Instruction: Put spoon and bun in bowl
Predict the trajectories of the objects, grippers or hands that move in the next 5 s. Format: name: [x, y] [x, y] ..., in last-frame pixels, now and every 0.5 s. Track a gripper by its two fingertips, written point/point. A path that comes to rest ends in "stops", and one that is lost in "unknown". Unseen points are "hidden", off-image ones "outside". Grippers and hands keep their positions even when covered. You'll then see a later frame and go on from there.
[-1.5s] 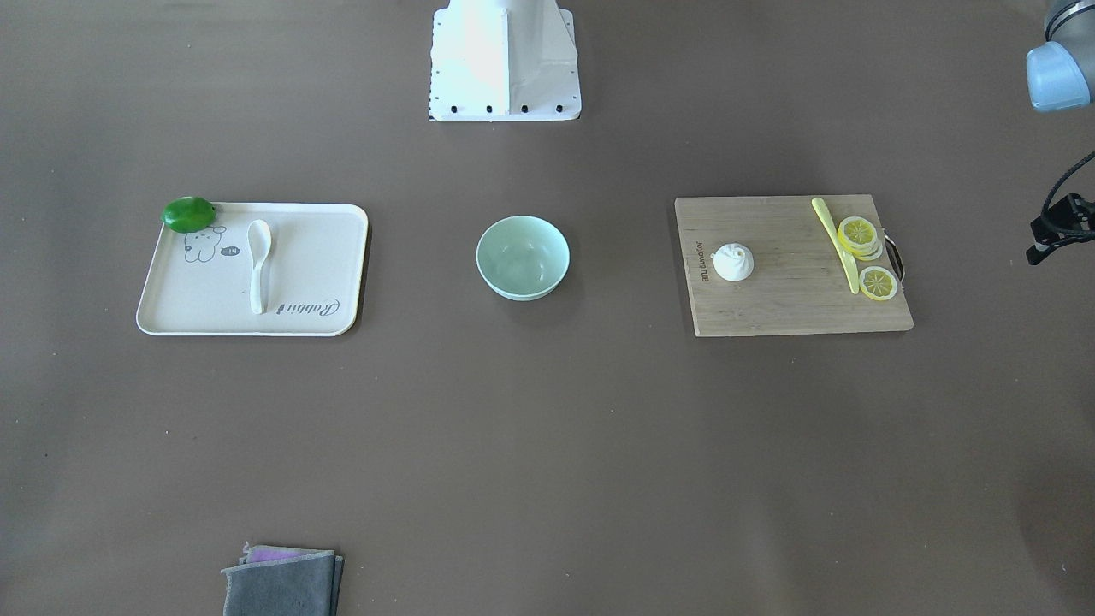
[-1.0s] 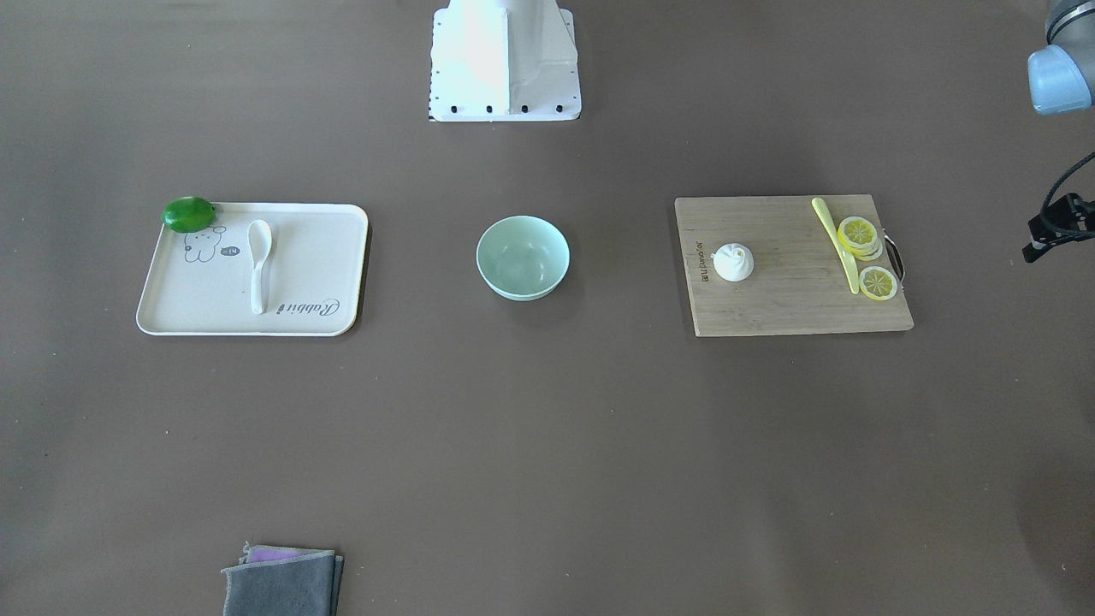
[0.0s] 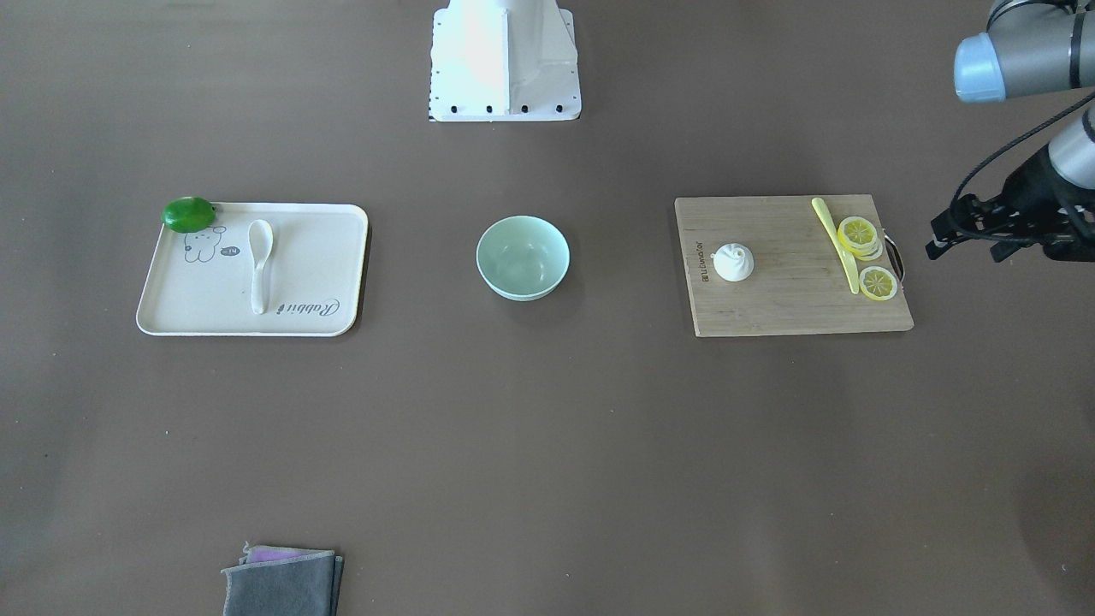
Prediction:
white ceramic spoon: [258, 262] [258, 262] [258, 262] [258, 262] [258, 262] [262, 261] [272, 260] [360, 238] [450, 216] [465, 230] [479, 244]
robot's left gripper: [988, 258]/[927, 255] [865, 238]/[804, 240] [821, 236]/[756, 236] [817, 246]/[753, 245] [817, 247]/[753, 247] [817, 247]/[753, 247] [821, 247]/[757, 247] [838, 262]/[775, 257] [833, 291]/[773, 289] stops
robot's right gripper: outside [141, 289]/[77, 288] [227, 278]/[165, 281] [279, 282]/[220, 284] [280, 284]/[245, 285] [268, 278]/[258, 278] [279, 279]/[268, 279] [358, 271]/[348, 269] [453, 234]/[443, 231] [507, 230]/[498, 226] [486, 267]/[476, 262]

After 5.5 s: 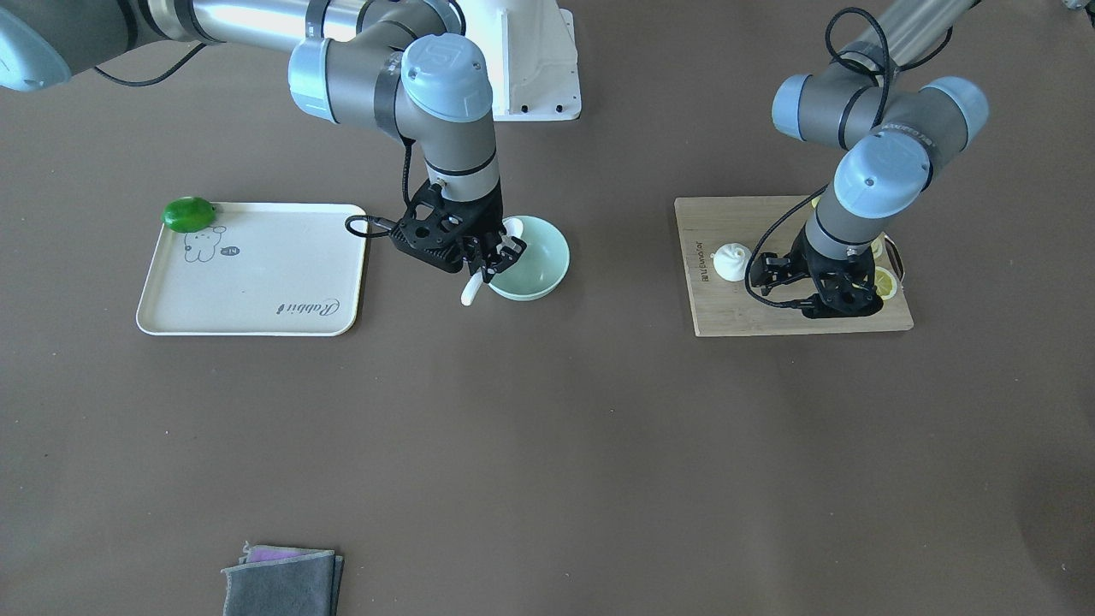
white ceramic spoon: [493, 258] [501, 265] [508, 271] stops
white steamed bun: [732, 262] [732, 262] [732, 262] [699, 255] [658, 246] [616, 237] [554, 221] [544, 245] [539, 264] stops
robot's left gripper: [820, 288]/[761, 291] [786, 269]/[729, 274] [767, 259]/[713, 263] [747, 257]/[712, 261] [710, 256]/[701, 257] [615, 231]/[606, 233] [551, 214]/[545, 216] [549, 218]/[511, 224] [612, 226]/[555, 234] [714, 249]/[655, 251] [847, 264]/[783, 260]
robot's right gripper: [490, 279]/[481, 274] [504, 288]/[462, 269] [504, 289]/[450, 266] [498, 291]/[443, 269] [468, 307]/[413, 285] [362, 316]/[303, 295] [328, 313]/[269, 293] [320, 313]/[259, 295] [293, 322]/[230, 306] [221, 331]/[151, 321] [82, 333]/[3, 329]

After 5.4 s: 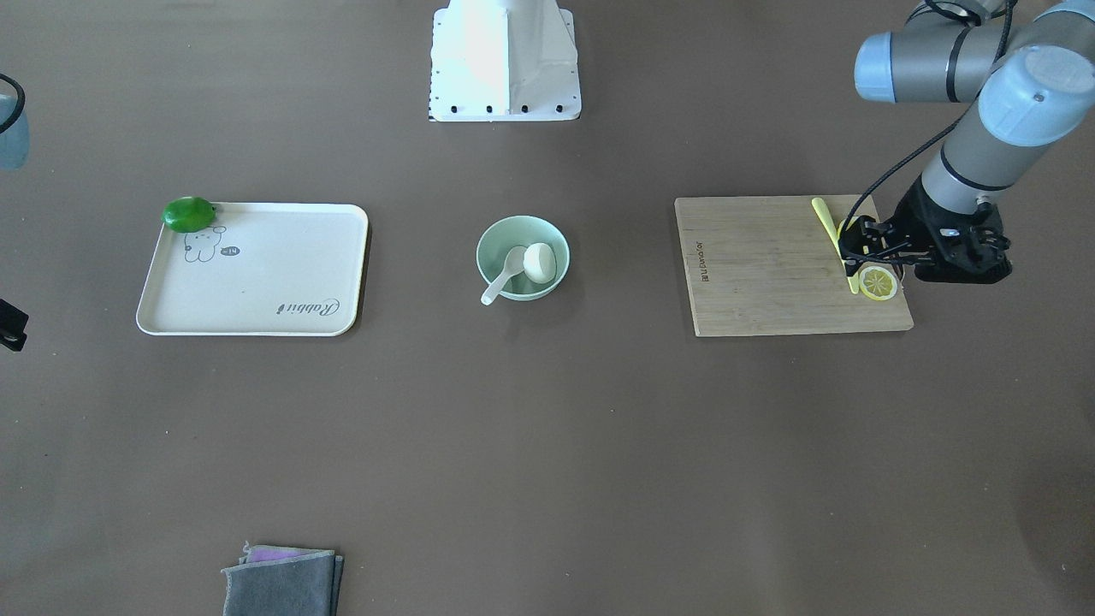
robot's left gripper: [923, 276]/[857, 272] [955, 275]/[888, 267] [973, 268]/[906, 261] [986, 258]/[920, 249] [1014, 233]/[954, 225] [1055, 218]/[997, 216] [1068, 220]/[1008, 217] [1075, 229]/[1010, 214] [1074, 232]/[1009, 216] stops
robot's right gripper: [19, 341]/outside [12, 357]/outside [20, 350]/outside outside outside outside outside [8, 262]/outside outside stops

